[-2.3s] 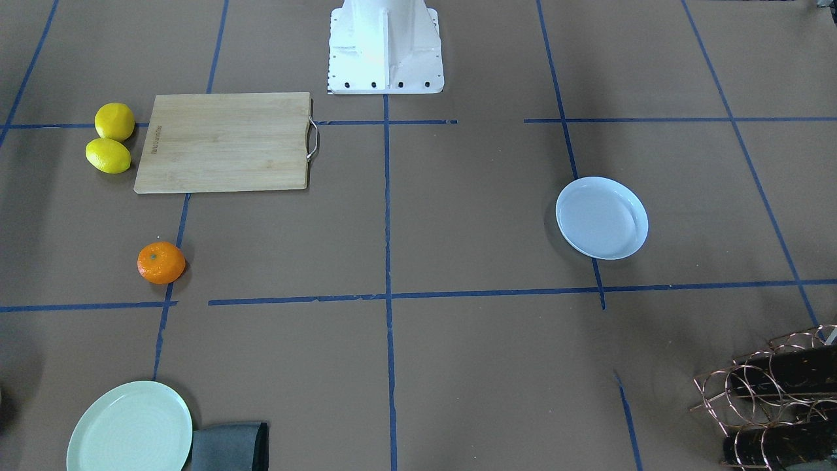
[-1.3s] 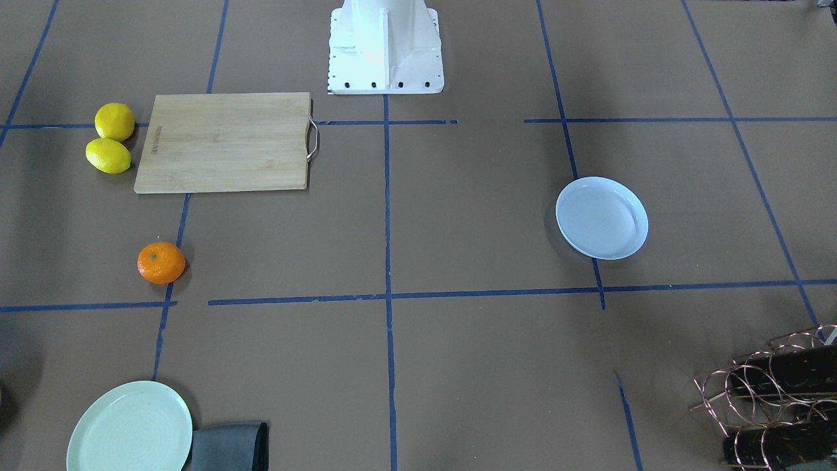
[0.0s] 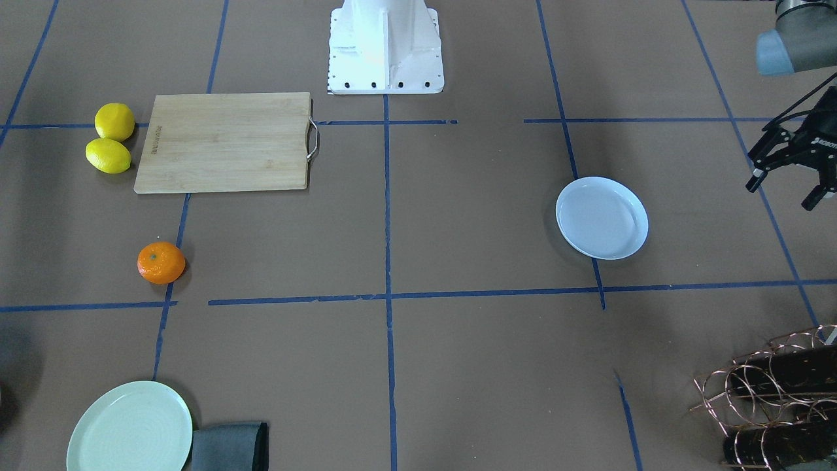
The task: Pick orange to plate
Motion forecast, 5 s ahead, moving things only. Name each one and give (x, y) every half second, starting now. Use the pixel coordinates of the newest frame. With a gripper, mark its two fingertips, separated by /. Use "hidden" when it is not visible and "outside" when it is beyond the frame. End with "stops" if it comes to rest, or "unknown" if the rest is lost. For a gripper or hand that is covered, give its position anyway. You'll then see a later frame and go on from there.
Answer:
pale blue plate: (602, 217) (602, 217) (602, 217) (589, 218) (524, 225) (458, 231) (406, 238) (383, 244) stops
robot's left gripper: (802, 209)/(749, 192) (711, 218)/(666, 212) (666, 213)/(626, 209) (647, 215)/(630, 213) (623, 213)/(622, 213) (556, 228)/(554, 227) (442, 242)/(441, 242) (431, 246)/(430, 245) (449, 243)/(428, 241) (551, 231)/(501, 220) (761, 221)/(703, 209)

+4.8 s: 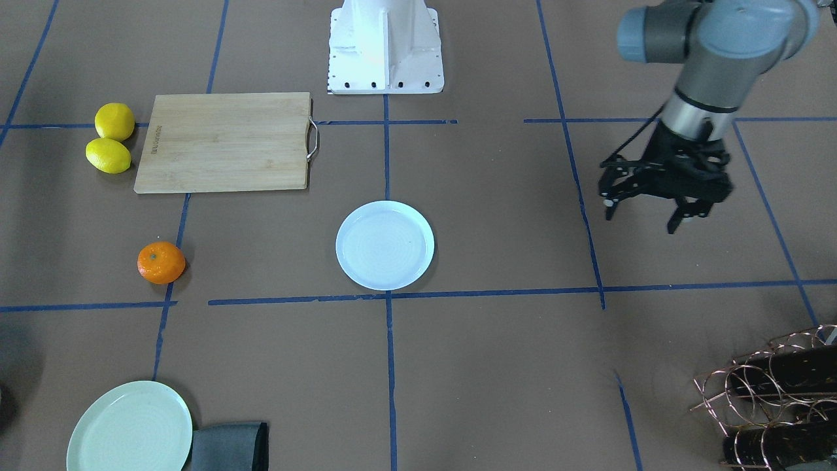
orange: (161, 263) (161, 263) (161, 263) (161, 263) (161, 263) (161, 263) (165, 261) (170, 260) (243, 254) (347, 247) (379, 243)
robot's left gripper: (666, 230)/(610, 217) outside/(806, 190) outside outside stops
robot's right gripper: outside outside outside (67, 221)/(4, 241) (168, 256)/(114, 273) (185, 264)/(133, 279) (188, 267)/(137, 280) (192, 268)/(152, 279) (256, 262)/(216, 272) (370, 258)/(331, 261) (401, 255)/(364, 256)

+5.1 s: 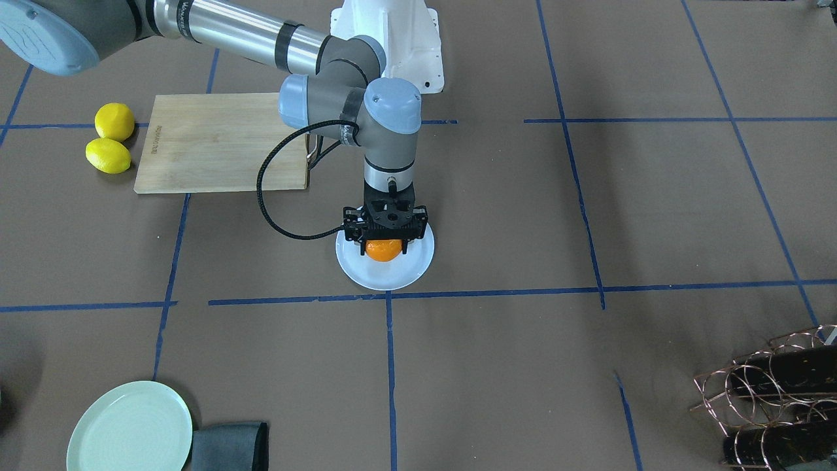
robot's right gripper: (402, 253)/(365, 255) (407, 246)/(369, 247) (410, 249)/(364, 250) (354, 282)/(298, 289) (141, 312)/(71, 337) outside outside outside outside outside outside

